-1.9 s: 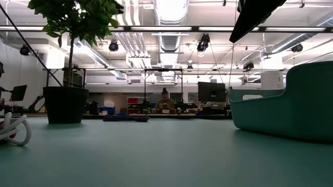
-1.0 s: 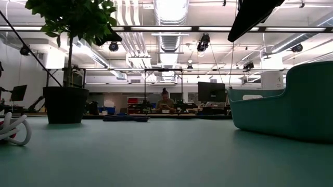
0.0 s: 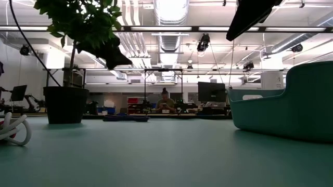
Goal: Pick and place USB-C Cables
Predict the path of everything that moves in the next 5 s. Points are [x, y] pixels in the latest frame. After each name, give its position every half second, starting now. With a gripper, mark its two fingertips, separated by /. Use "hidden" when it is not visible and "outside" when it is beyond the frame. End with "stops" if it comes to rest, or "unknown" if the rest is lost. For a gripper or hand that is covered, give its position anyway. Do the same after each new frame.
bundled black cable: [126, 118] [126, 118] [126, 118] [126, 118] [126, 118] [126, 118] [126, 118] [126, 118] [124, 100] [115, 66] [111, 53]
robot's left gripper: [135, 61]/[135, 61] [137, 71]/[137, 71] [132, 86]/[132, 86] [132, 96]/[132, 96] [128, 108]/[127, 108] [128, 110]/[127, 112] [128, 111]/[126, 112] [126, 116]/[126, 117] [124, 101]/[124, 101] [115, 64]/[115, 65] [113, 52]/[113, 52]

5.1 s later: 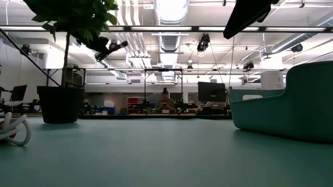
robot's left gripper: [113, 51]/[113, 51] [114, 30]/[114, 30] outside outside outside outside outside outside outside outside outside
robot's right gripper: [227, 36]/[227, 37] [227, 35]/[227, 37] [227, 35]/[227, 37] [226, 35]/[226, 36] [224, 34]/[225, 35] [224, 34]/[225, 35] [224, 34]/[225, 35] [226, 37]/[227, 39] [229, 43]/[229, 44] [208, 15]/[209, 16] outside

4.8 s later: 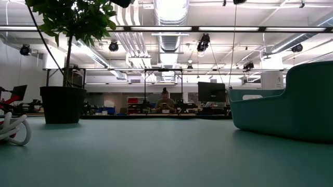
bundled black cable: hidden [137, 3] [138, 2] [140, 2] [140, 2] [143, 4] [197, 13] [263, 24] [281, 58] [284, 67] [286, 77]
robot's right gripper: outside outside outside outside outside outside outside [230, 19]/[230, 21] [255, 62]/[255, 62] [257, 69]/[257, 69] [265, 81]/[266, 82]

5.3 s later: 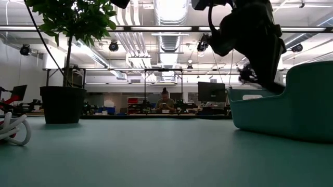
bundled black cable: [285, 84] [273, 105] stops
white cable with red strap: [9, 129] [9, 129] [9, 129] [9, 129] [9, 129] [9, 129] [13, 127] [25, 128] stops
robot's left gripper: outside outside outside [41, 50]/[16, 30] [27, 101]/outside [44, 123]/[15, 127] [35, 133]/[21, 135] [44, 109]/[43, 109] [75, 33]/[75, 33] [52, 92]/[45, 91] [53, 117]/[26, 117]
robot's right gripper: [265, 85]/[267, 86] [259, 68]/[263, 71] [220, 26]/[221, 31] outside/[191, 3] [206, 20]/[205, 24] [206, 17]/[205, 20] [206, 17]/[205, 21] [206, 19]/[205, 22] [203, 15]/[202, 19] [203, 16]/[202, 19] [204, 19]/[203, 22]

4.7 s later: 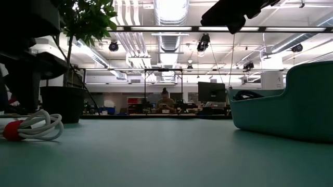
white cable with red strap: [25, 128] [28, 127] [31, 127] hidden hidden hidden hidden hidden [108, 3] stops
robot's left gripper: [50, 111]/[31, 112] [52, 127]/[24, 129] [43, 138]/[33, 140] [77, 71]/[74, 70] outside outside outside outside outside stops
robot's right gripper: [204, 18]/[203, 21] [204, 20]/[204, 23] [205, 21]/[204, 24] [200, 11]/[199, 14] outside outside outside outside outside outside outside

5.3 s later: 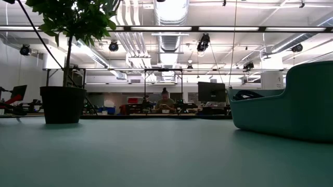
white cable with red strap: [113, 4] [156, 6] [219, 27] [268, 54] [281, 69] [276, 90] [275, 103] stops
robot's right gripper: outside outside [194, 19]/[194, 19] [250, 59]/[250, 59] [259, 75]/[259, 75] [258, 76]/[260, 77] [253, 70]/[256, 72] [242, 72]/[242, 73] [255, 100]/[255, 100] [247, 78]/[247, 78] [226, 54]/[226, 55]

